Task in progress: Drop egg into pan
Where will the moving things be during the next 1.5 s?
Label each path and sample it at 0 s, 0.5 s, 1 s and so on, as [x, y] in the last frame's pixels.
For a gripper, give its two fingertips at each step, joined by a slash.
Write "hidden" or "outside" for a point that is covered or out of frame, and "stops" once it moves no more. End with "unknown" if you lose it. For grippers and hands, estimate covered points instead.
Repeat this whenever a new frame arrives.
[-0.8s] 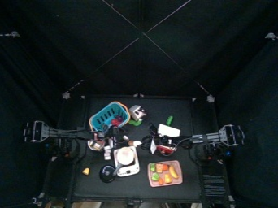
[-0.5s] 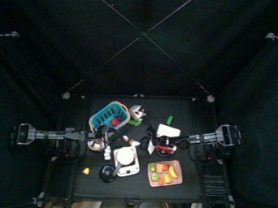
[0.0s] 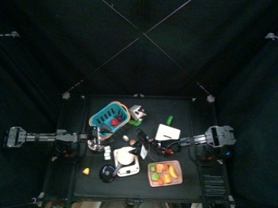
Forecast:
white egg: [130, 149] [126, 153] [125, 155] [125, 156]
robot's left gripper: [113, 133]/[113, 143] [113, 135]/[113, 145] [113, 138]/[112, 149] [113, 138]/[112, 149]
robot's right gripper: [130, 153]/[132, 147] [126, 157]/[128, 151] [124, 160]/[126, 153] [124, 161]/[126, 154]

